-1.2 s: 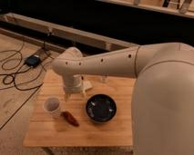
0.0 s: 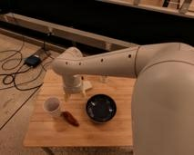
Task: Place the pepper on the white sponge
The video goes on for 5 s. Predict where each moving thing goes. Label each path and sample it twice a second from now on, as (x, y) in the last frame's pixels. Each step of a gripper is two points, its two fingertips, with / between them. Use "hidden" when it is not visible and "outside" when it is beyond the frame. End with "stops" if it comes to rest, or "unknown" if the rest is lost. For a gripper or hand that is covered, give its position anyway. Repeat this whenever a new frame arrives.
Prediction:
robot's right gripper: (68, 102)/(87, 100) (68, 102)/(87, 100) (68, 102)/(87, 100) (68, 102)/(87, 100) (64, 109)/(82, 103) (62, 117)/(80, 107) (62, 119)/(78, 110) (60, 123)/(76, 113) (61, 124)/(76, 115) (61, 124)/(76, 115) (63, 124)/(76, 116)

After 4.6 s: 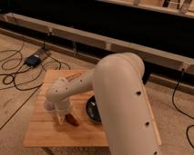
dark red pepper: (71, 119) (72, 118) (73, 117) (75, 109) (79, 100) (82, 91) (84, 87) (85, 85) (85, 84) stops
robot's right gripper: (61, 124)/(76, 115) (64, 124)/(75, 117) (70, 119)/(72, 119) (78, 106)/(79, 106) (82, 94)/(83, 94) (82, 90)/(84, 89) (84, 88)/(85, 87) (84, 85)/(85, 85) (82, 85)/(87, 84) (75, 86)/(92, 81) (75, 87)/(91, 82)

